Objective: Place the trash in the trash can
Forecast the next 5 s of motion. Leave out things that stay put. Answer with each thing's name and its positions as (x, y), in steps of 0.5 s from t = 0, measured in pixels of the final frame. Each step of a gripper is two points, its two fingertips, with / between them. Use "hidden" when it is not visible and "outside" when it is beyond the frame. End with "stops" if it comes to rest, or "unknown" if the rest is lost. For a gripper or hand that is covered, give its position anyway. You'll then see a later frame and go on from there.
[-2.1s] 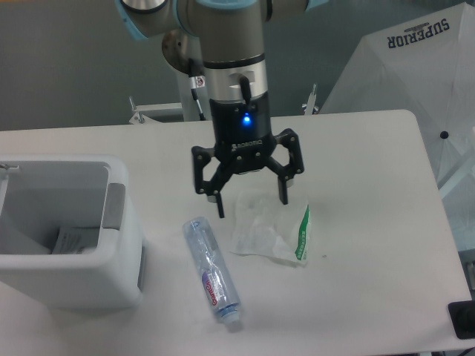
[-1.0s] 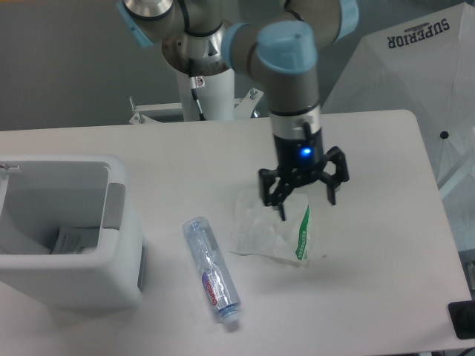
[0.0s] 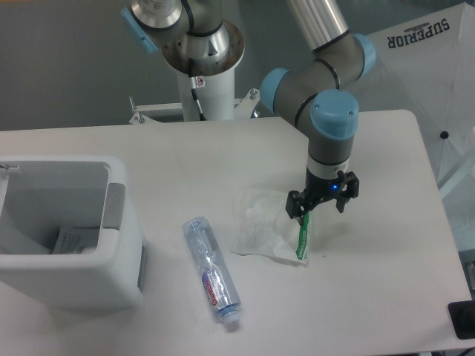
clear plastic bag with green stripe: (272, 226) (272, 226) (272, 226) (271, 226) (270, 227) (269, 228) (271, 228) (299, 232) (277, 222) (156, 201) (102, 194)
gripper: (338, 211)/(302, 222) (329, 209)/(293, 221) (329, 214)/(294, 225) (320, 219)/(285, 228) (315, 221)/(280, 230) (306, 226)/(283, 231) (295, 226)/(293, 227) (325, 217)/(322, 217) (303, 195)/(299, 195) (176, 178)/(172, 177) (71, 170)/(67, 168)

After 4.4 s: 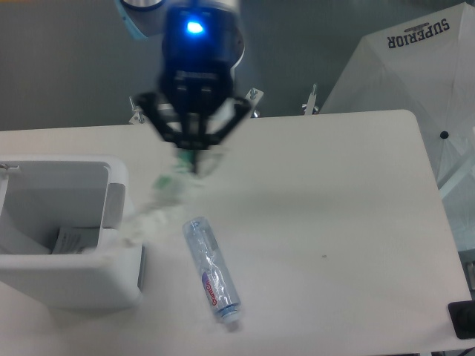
clear plastic bag with green stripe: (162, 202) (108, 194) (54, 187) (57, 208) (77, 237) (82, 244) stops
gripper: (195, 180)/(190, 179) (76, 168)/(72, 167) (47, 173)/(42, 171) (75, 194)/(42, 181) (99, 183)/(35, 165) (259, 226)/(204, 231) (288, 280)/(245, 295) (273, 307)/(232, 322) (270, 323)/(229, 338) (263, 323)/(225, 337) (256, 322)/(218, 336)

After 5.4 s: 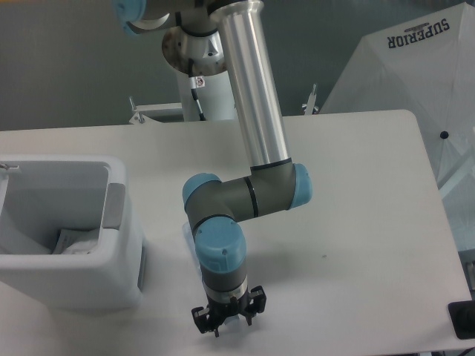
clear plastic water bottle: (212, 270) (212, 270) (217, 267) (226, 262) (238, 254) (251, 229) (142, 218) (62, 222) (43, 228) (45, 223) (49, 218)
gripper: (248, 322)/(217, 333) (244, 323)/(220, 332) (241, 323)/(222, 330) (239, 319)/(223, 324) (276, 306)/(258, 314) (320, 264)/(293, 274) (166, 247)/(133, 252) (72, 261)/(37, 264) (30, 273)/outside (61, 259)/outside (225, 258)/(156, 274)

